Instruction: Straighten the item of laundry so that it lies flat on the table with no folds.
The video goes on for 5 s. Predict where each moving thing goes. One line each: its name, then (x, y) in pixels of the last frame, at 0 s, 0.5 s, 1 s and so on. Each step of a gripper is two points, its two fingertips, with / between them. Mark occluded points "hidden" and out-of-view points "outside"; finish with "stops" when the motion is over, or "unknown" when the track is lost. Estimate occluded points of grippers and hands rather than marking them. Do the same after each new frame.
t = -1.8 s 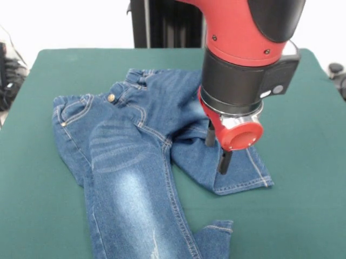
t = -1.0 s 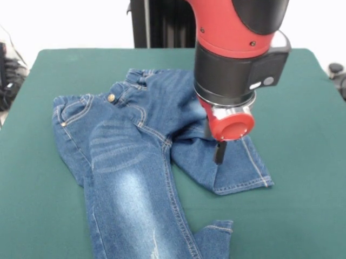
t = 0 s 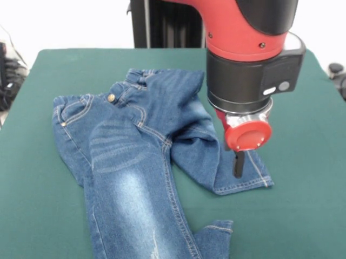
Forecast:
gripper: (235, 172)/(228, 152) (225, 181)/(220, 161) (220, 180)/(216, 162) (231, 173)/(228, 156) (247, 167)/(243, 149) (270, 163)/(263, 146) (283, 173)/(274, 155) (279, 178)/(271, 161) (273, 171)/(266, 154) (266, 167)/(259, 150) (245, 175)/(240, 158)

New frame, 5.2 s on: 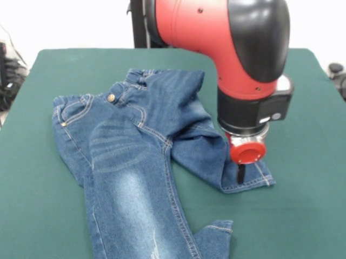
gripper: (238, 179)/(233, 162) (229, 183)/(226, 166) (230, 183)/(226, 166) (229, 181)/(226, 164) (231, 180)/(227, 163) (243, 179)/(238, 162) (251, 180)/(245, 164) (251, 181)/(246, 164) (249, 176)/(249, 176) stops

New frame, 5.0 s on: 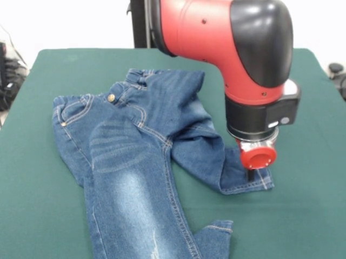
blue denim jeans: (151, 160) (152, 160) (158, 161) (164, 160) (169, 158) (172, 154) (173, 152) (179, 160) (184, 171) (187, 176) (187, 176)
gripper: (249, 176)/(249, 176) (255, 176)/(255, 176) (282, 168)/(282, 168) (309, 147)/(309, 147) (330, 136)/(330, 136) outside outside outside outside outside outside

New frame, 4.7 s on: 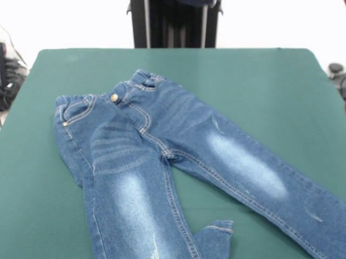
gripper: outside (326, 187)/(303, 157) (224, 135)/(217, 109) (150, 126)/(148, 104) (104, 133)/(105, 113) (65, 127)/(69, 108) (59, 115)/(64, 98) (76, 117)/(80, 100) (99, 121)/(102, 104) (111, 126)/(113, 109) (111, 121)/(112, 105)

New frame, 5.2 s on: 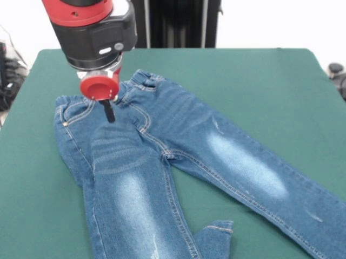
blue denim jeans: (187, 176) (187, 176) (187, 176) (187, 176) (187, 176) (187, 176) (187, 176) (187, 175) (187, 175) (185, 172) (183, 163)
gripper: (112, 116)/(112, 100) (108, 100)/(108, 83) (110, 102)/(111, 86) (117, 110)/(117, 94) (121, 128)/(121, 112) (129, 134)/(127, 118) (129, 134)/(126, 118) (126, 127)/(125, 126) (125, 127)/(125, 127) (124, 107)/(124, 107) (120, 70)/(120, 70)

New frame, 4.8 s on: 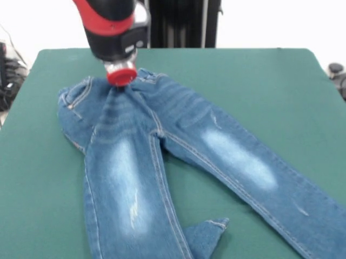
blue denim jeans: (183, 168) (182, 157) (181, 154) (183, 151) (186, 149) stops
gripper: (120, 82)/(120, 82) (123, 59)/(123, 59) (124, 60)/(124, 60) (129, 54)/(129, 54) (141, 49)/(141, 49) (151, 47)/(151, 47) (153, 58)/(149, 45) (148, 67)/(144, 54) (146, 83)/(141, 70) (146, 106)/(140, 92) (153, 124)/(146, 110)

